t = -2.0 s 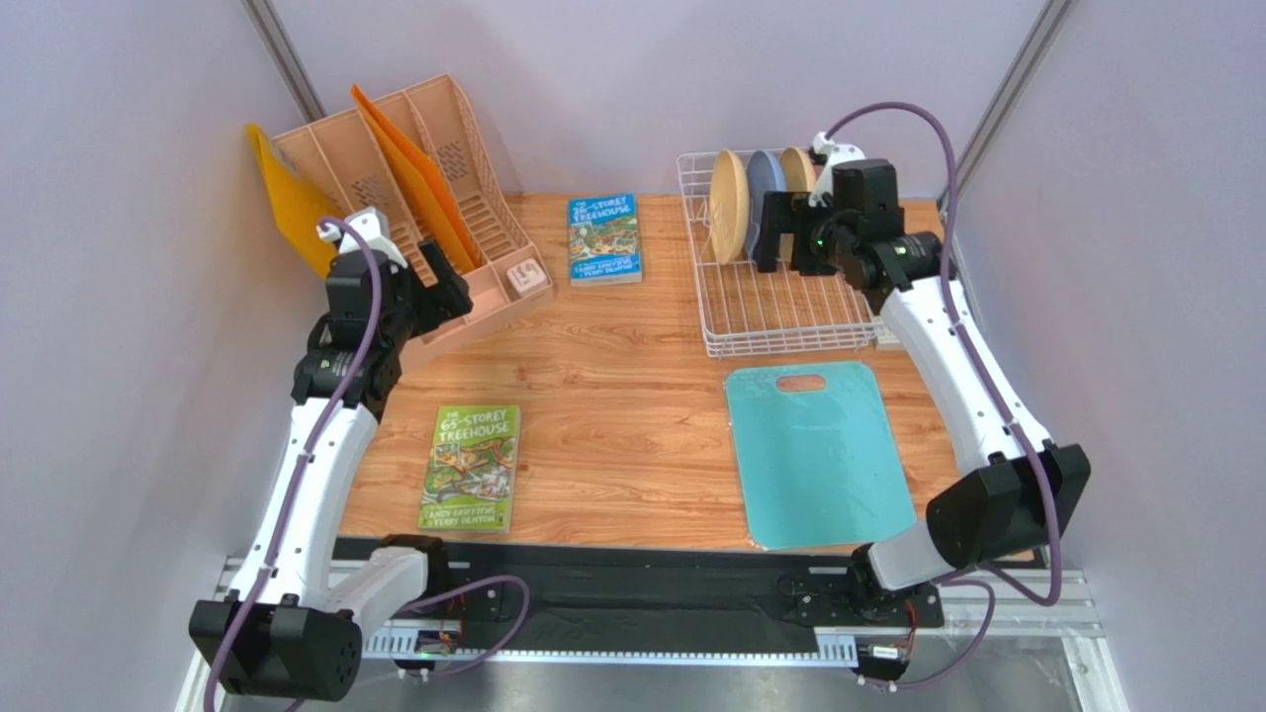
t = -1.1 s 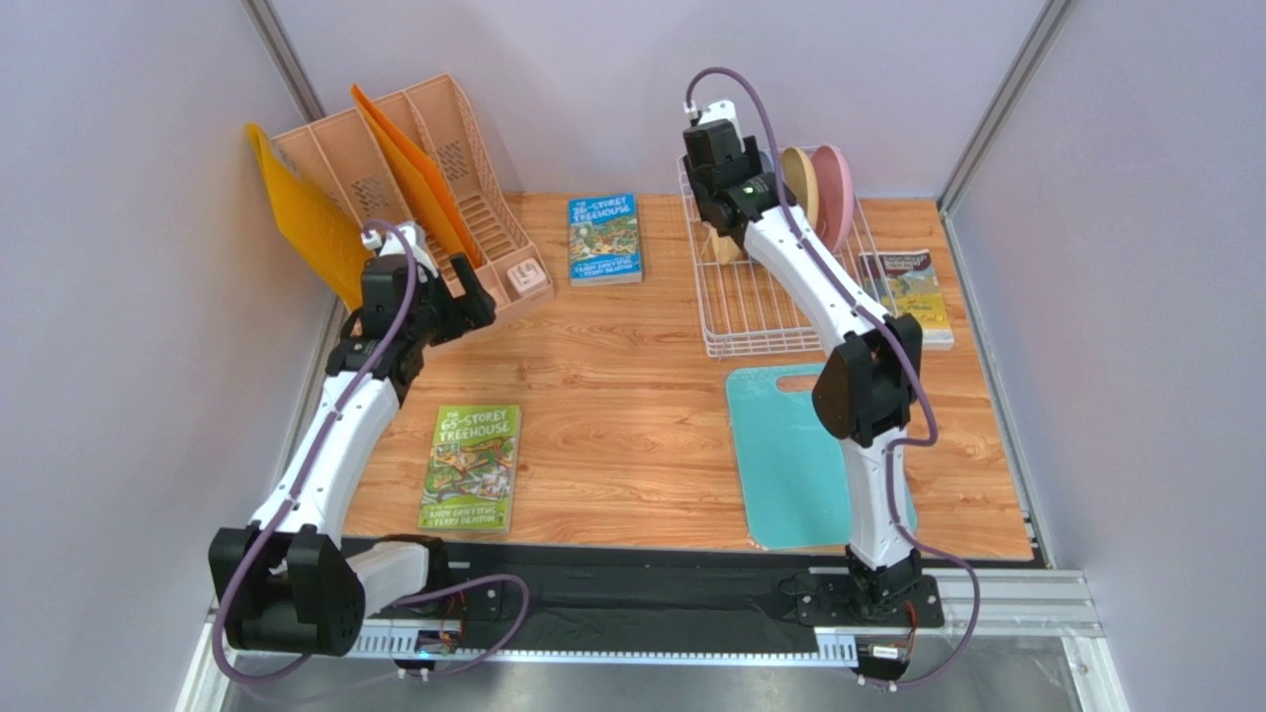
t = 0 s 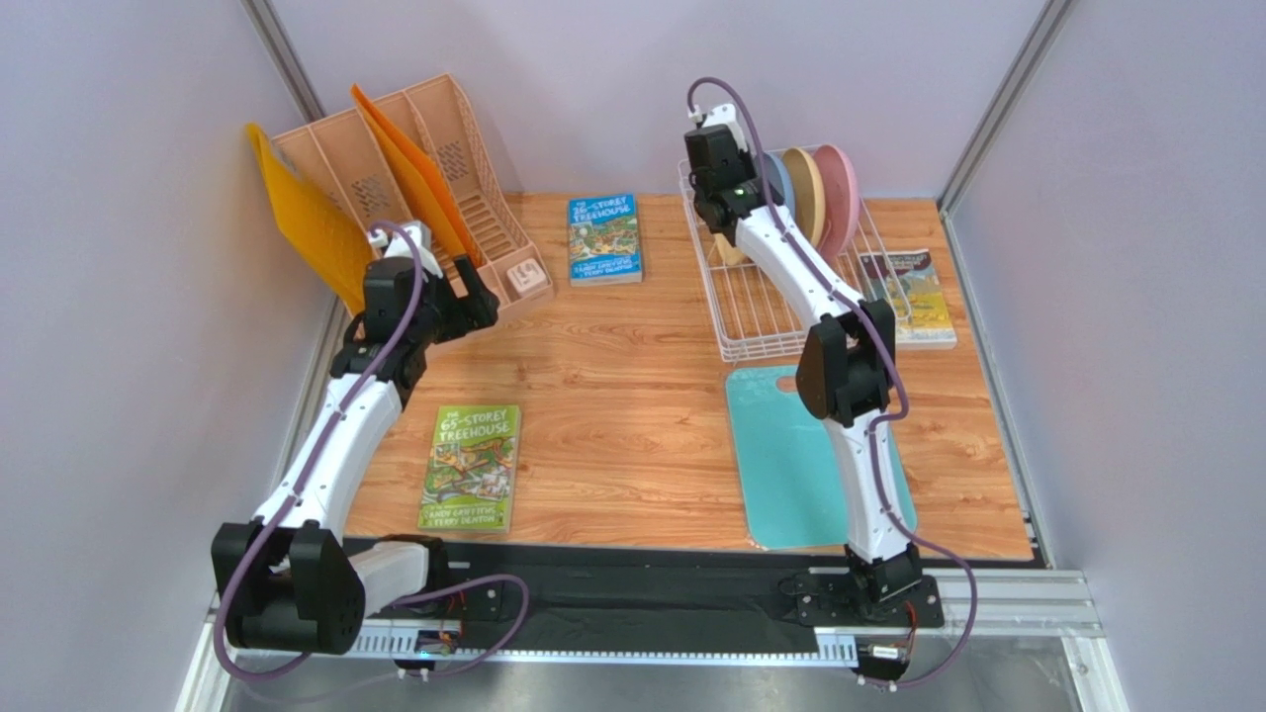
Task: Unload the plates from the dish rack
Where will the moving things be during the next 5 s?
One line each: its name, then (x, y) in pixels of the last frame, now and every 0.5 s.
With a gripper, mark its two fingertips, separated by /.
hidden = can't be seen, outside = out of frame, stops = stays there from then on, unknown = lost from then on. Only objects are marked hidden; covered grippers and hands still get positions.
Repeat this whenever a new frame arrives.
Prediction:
yellow plate: (734, 208) (742, 174) (697, 195) (648, 346) (616, 360) (607, 370) (607, 398) (609, 387) stops
robot's left gripper: (447, 313)/(495, 299) (449, 312)/(497, 298) (488, 302)/(533, 296) (528, 331)/(566, 329) (555, 350)/(564, 349) (550, 356)/(550, 356) (555, 386)/(555, 386) (552, 372)/(564, 370) (509, 363)/(556, 358) (489, 328)/(540, 325) (490, 331)/(544, 329)
robot's right gripper: (755, 190)/(756, 190) (765, 164)/(765, 164) (768, 185)/(768, 185) (709, 332)/(709, 332) (678, 344)/(678, 344) (668, 341)/(705, 339) (719, 311)/(766, 314) (753, 253)/(798, 256) (757, 220)/(799, 220) (783, 197)/(790, 196) (789, 189)/(791, 188)

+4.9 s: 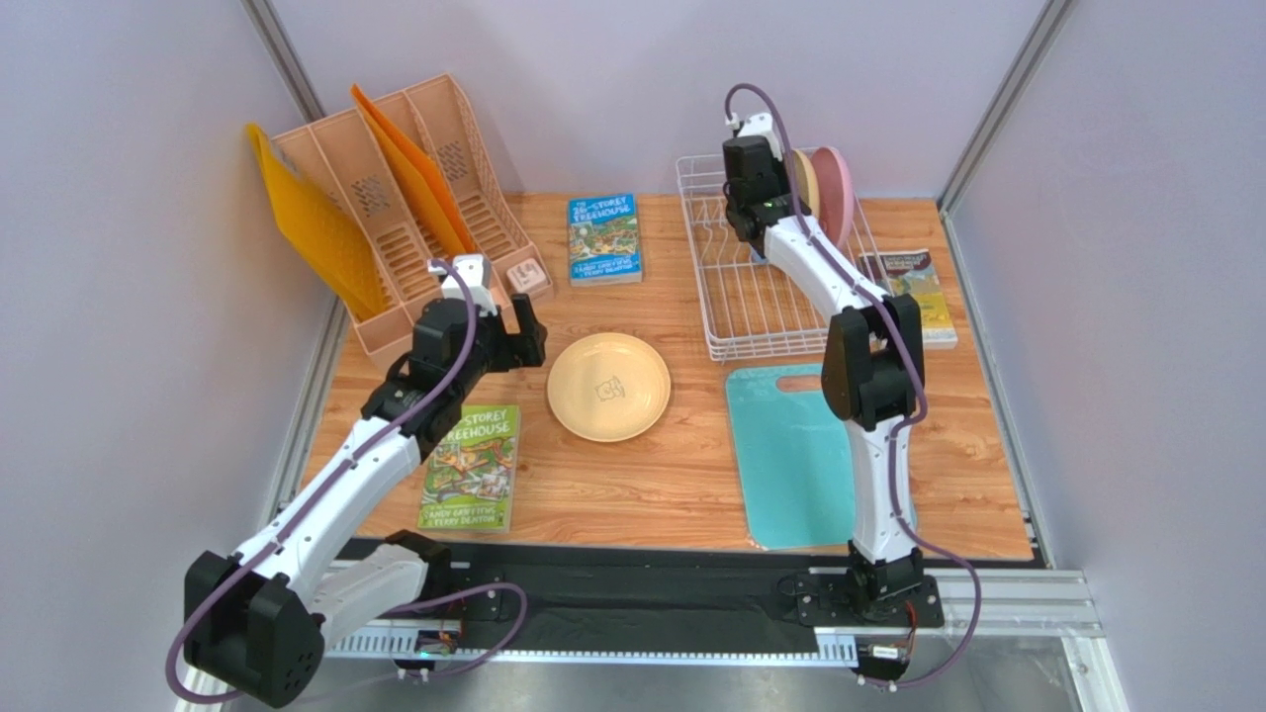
blue plate: (766, 204) (772, 178) (717, 251) (650, 340) (628, 349) (619, 359) (609, 367) (607, 371) (610, 378) stops
robot's left gripper: (489, 331)/(543, 329) (491, 331)/(545, 329) (519, 322)/(568, 327) (541, 338)/(585, 342) (561, 343)/(571, 344) (561, 346)/(561, 346) (548, 355)/(548, 355) (552, 359)/(552, 359) (544, 361)/(561, 361) (521, 341)/(572, 345) (520, 319)/(572, 328)
robot's right gripper: (788, 195)/(791, 194) (799, 167)/(802, 166) (757, 255)/(761, 255) (690, 342)/(692, 342) (669, 342)/(672, 342) (652, 342)/(692, 342) (695, 325)/(749, 326) (733, 298)/(788, 302) (771, 263)/(827, 272) (790, 204)/(838, 209) (822, 199)/(825, 199)

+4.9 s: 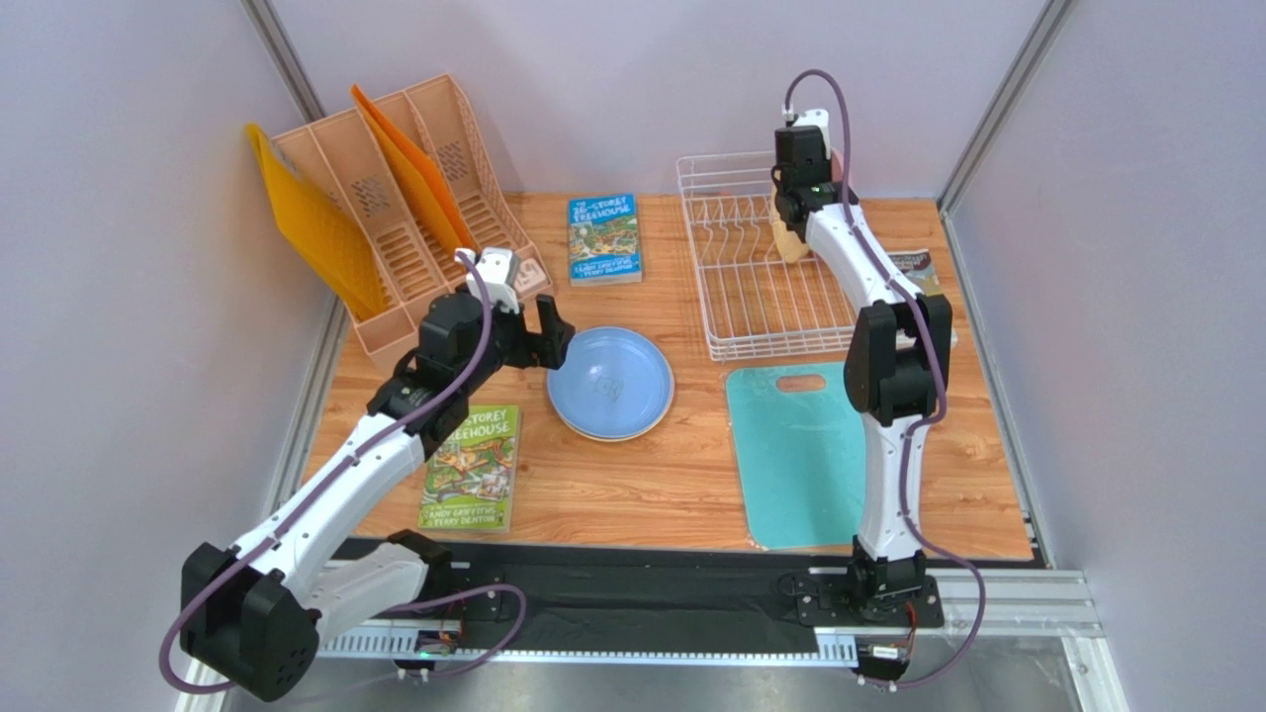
yellow plate: (795, 204) (795, 191) (806, 170) (730, 257) (664, 328) (646, 338) (629, 356) (613, 370) (611, 377) stops
robot's left gripper: (520, 318)/(572, 327) (516, 329)/(569, 337) (516, 330)/(568, 337) (536, 327)/(584, 336) (558, 342)/(599, 349) (586, 341)/(586, 341) (570, 351)/(570, 351) (555, 361)/(555, 361) (550, 361)/(559, 361) (534, 346)/(567, 347) (531, 340)/(565, 341)
robot's right gripper: (818, 200)/(824, 199) (823, 189)/(824, 189) (827, 181)/(828, 181) (784, 241)/(785, 241) (718, 337)/(718, 337) (701, 343)/(701, 343) (693, 328)/(735, 332) (768, 259)/(817, 268) (820, 226)/(869, 236) (837, 177)/(866, 177) (858, 188)/(859, 188)

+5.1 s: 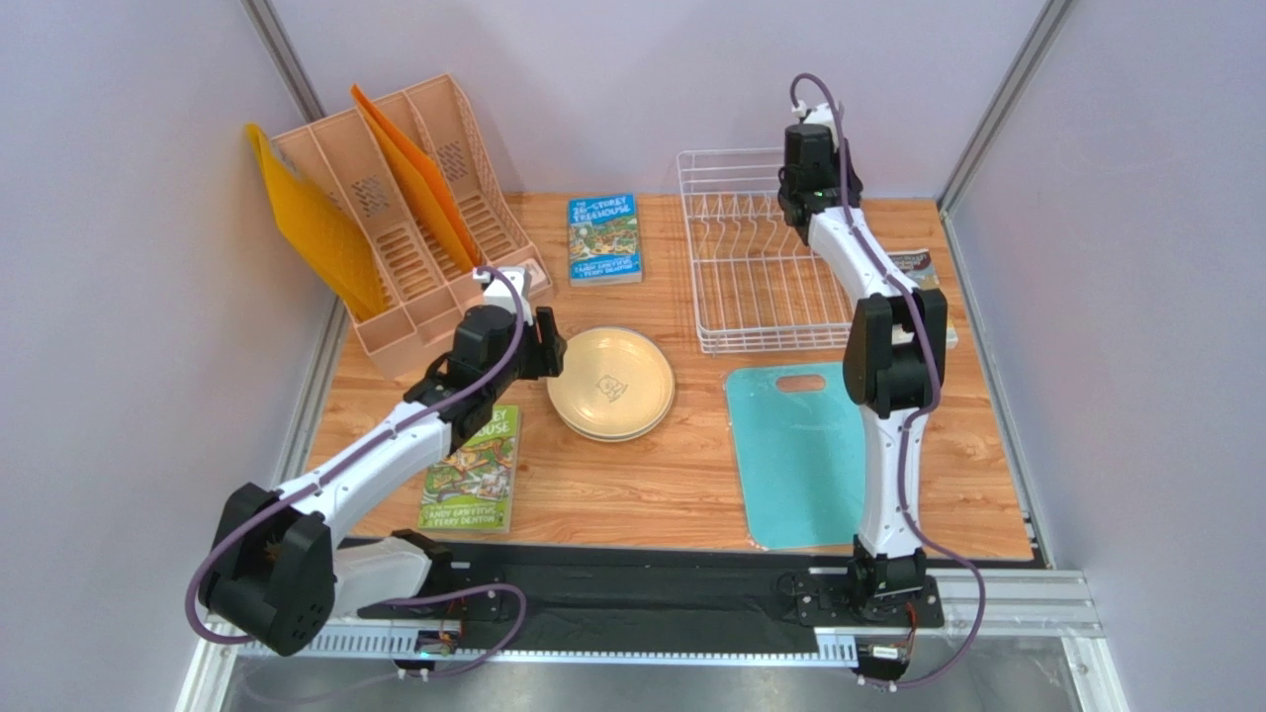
pink plate: (827, 198) (823, 172) (826, 182) (712, 299) (665, 336) (651, 350) (623, 361) (613, 369) (611, 380) stops
robot's left gripper: (531, 341)/(565, 342) (518, 340)/(570, 342) (531, 334)/(581, 341) (552, 335)/(597, 344) (584, 342)/(614, 349) (597, 339)/(597, 339) (566, 355)/(566, 355) (559, 360)/(560, 360) (543, 358)/(577, 360) (517, 325)/(572, 329) (478, 288)/(541, 295)
robot's right gripper: (857, 187)/(858, 187) (845, 164)/(845, 164) (835, 182)/(836, 182) (750, 319)/(751, 319) (715, 331)/(715, 331) (700, 343)/(721, 345) (705, 336)/(746, 340) (712, 337)/(756, 341) (721, 337)/(767, 341) (765, 314)/(826, 317) (827, 278)/(895, 286)

